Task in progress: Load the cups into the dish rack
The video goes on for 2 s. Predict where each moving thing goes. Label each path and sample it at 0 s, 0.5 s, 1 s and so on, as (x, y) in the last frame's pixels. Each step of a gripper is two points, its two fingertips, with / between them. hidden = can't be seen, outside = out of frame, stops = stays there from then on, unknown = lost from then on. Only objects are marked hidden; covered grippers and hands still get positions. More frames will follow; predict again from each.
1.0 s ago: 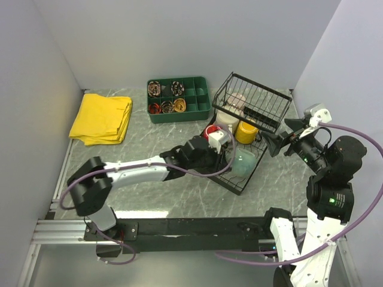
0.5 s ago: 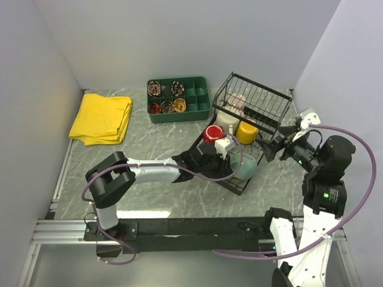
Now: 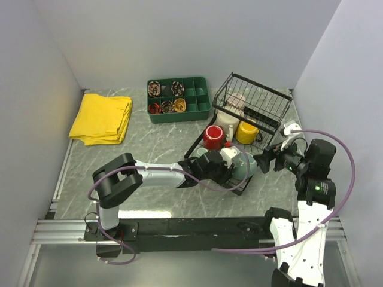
robot's left gripper: (230, 174)/(233, 177) (225, 171)/(233, 180) (211, 148)/(228, 163) (152, 136)/(173, 144) (112, 129)/(136, 127)
robot's right gripper: (254, 155)/(271, 146) (254, 155)/(272, 146) (258, 153)/(279, 144) (281, 139)/(308, 141) (303, 135)/(330, 146)

